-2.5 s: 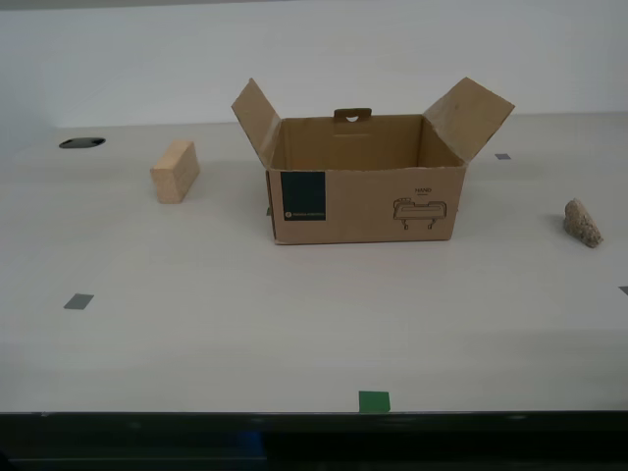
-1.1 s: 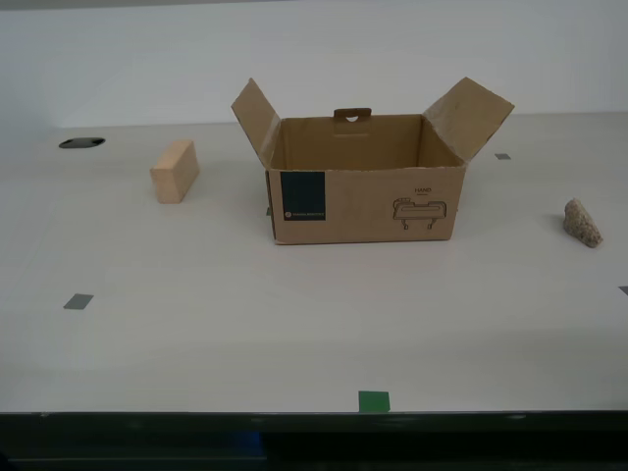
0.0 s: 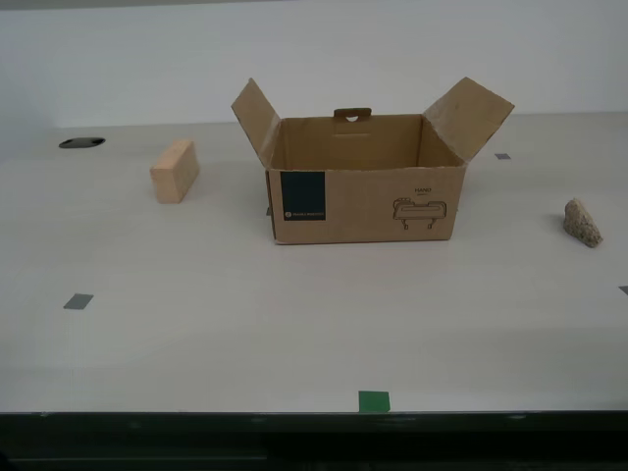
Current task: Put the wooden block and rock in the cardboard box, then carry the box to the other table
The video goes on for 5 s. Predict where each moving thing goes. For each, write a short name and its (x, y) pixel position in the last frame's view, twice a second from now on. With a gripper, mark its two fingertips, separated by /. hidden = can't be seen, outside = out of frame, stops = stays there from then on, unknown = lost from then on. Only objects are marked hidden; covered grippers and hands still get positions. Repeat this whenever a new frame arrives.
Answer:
left gripper: outside outside outside outside outside outside outside outside (119, 62)/(174, 59) (128, 79)/(181, 77) (128, 79)/(181, 77)

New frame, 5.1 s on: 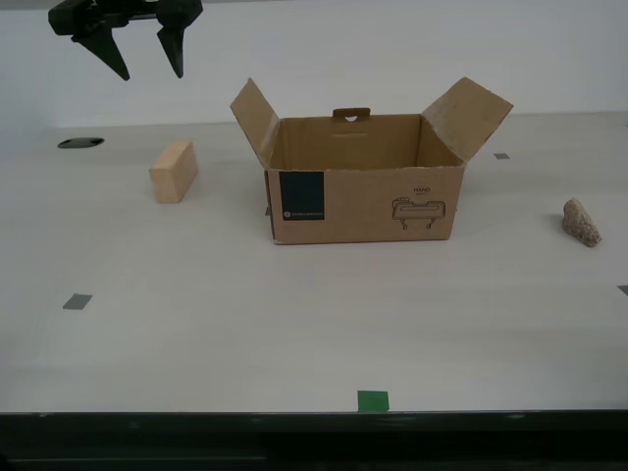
left gripper: (128, 80)/(181, 78) (127, 80)/(180, 78) (127, 80)/(180, 78) (125, 80)/(179, 78) (125, 81)/(179, 80) (124, 82)/(178, 80) (123, 83)/(178, 81) (123, 83)/(178, 81) (123, 85)/(178, 83) (124, 90)/(178, 89) (127, 95)/(179, 94)
right gripper: outside outside outside (608, 148)/(626, 145) (584, 173)/(626, 169) (572, 197)/(626, 192) (558, 218)/(620, 211) (548, 223)/(607, 215) (544, 223)/(601, 217) (544, 227)/(602, 221) (545, 231)/(602, 224)

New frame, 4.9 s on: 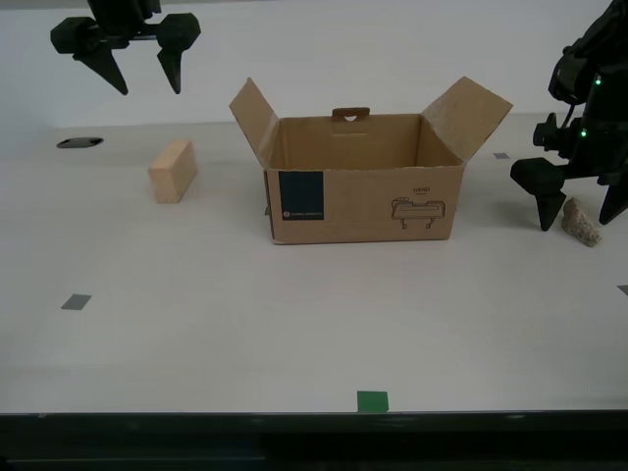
left gripper: (126, 94)/(178, 93) (130, 99)/(182, 97) (137, 115)/(188, 114) (145, 138)/(196, 140) (152, 162)/(203, 165) (154, 170)/(204, 175) (154, 172)/(203, 177) (154, 174)/(203, 179) (155, 178)/(200, 183) (156, 181)/(198, 187) (157, 178)/(196, 186)
right gripper: (545, 231)/(603, 224) (545, 231)/(602, 224) (544, 230)/(601, 224) (544, 230)/(601, 223) (544, 230)/(601, 223) (542, 229)/(599, 222) (544, 229)/(598, 223) (546, 229)/(596, 223) (548, 229)/(594, 222) (550, 229)/(591, 221) (552, 226)/(589, 218)

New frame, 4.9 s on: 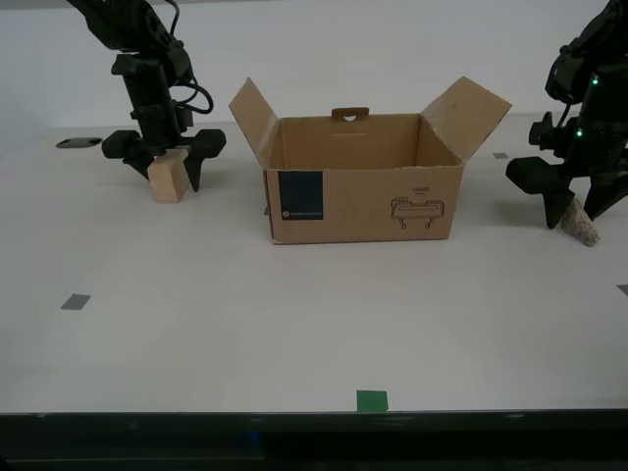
wooden block: (173, 172) (173, 144) (174, 116) (173, 82) (169, 41) hidden hidden hidden hidden (293, 12) (297, 20)
speckled rock: (580, 224) (583, 210) (585, 197) (594, 165) (614, 102) (623, 38) hidden hidden hidden (482, 11) (470, 31)
left gripper: (157, 184)/(196, 190) (157, 152)/(194, 162) (156, 121)/(192, 134) (154, 87)/(190, 102) (146, 46)/(187, 61) outside outside outside outside (280, 17)/(323, 23) (283, 28)/(325, 34)
right gripper: (551, 229)/(589, 221) (557, 214)/(591, 206) (562, 200)/(593, 191) (572, 167)/(602, 158) (594, 102)/(620, 93) (606, 37)/(626, 29) outside outside outside outside outside

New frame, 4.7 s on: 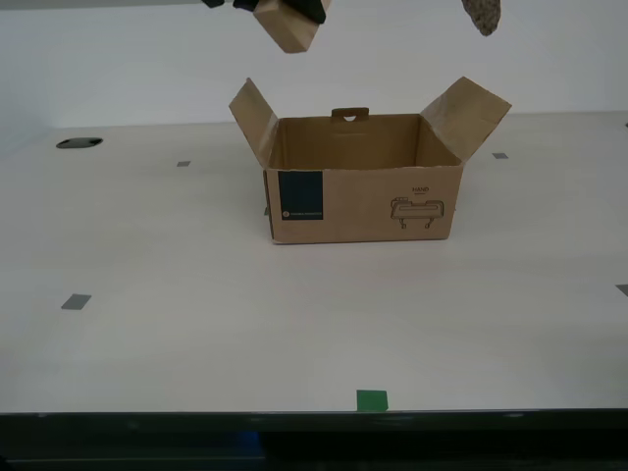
wooden block: (293, 12) (301, 27) (308, 42) (310, 50) (310, 57) (310, 63) (326, 97) (346, 140) (364, 179) stops
speckled rock: (482, 11) (459, 48) (437, 85) (430, 94) (427, 95) (425, 96) hidden hidden hidden hidden hidden
left gripper: (280, 17)/(323, 23) (286, 38)/(327, 43) (293, 59)/(332, 63) (294, 71)/(332, 75) (293, 81)/(332, 84) (293, 90)/(331, 93) (295, 94)/(332, 95) (298, 96)/(333, 95) (301, 97)/(335, 94) (303, 46)/(337, 39) (304, 11)/(339, 0)
right gripper: outside outside (412, 80)/(439, 80) (410, 81)/(437, 81) (407, 82)/(435, 83) (404, 84)/(432, 84) (399, 84)/(433, 87) (394, 82)/(434, 90) (387, 77)/(434, 88) outside outside

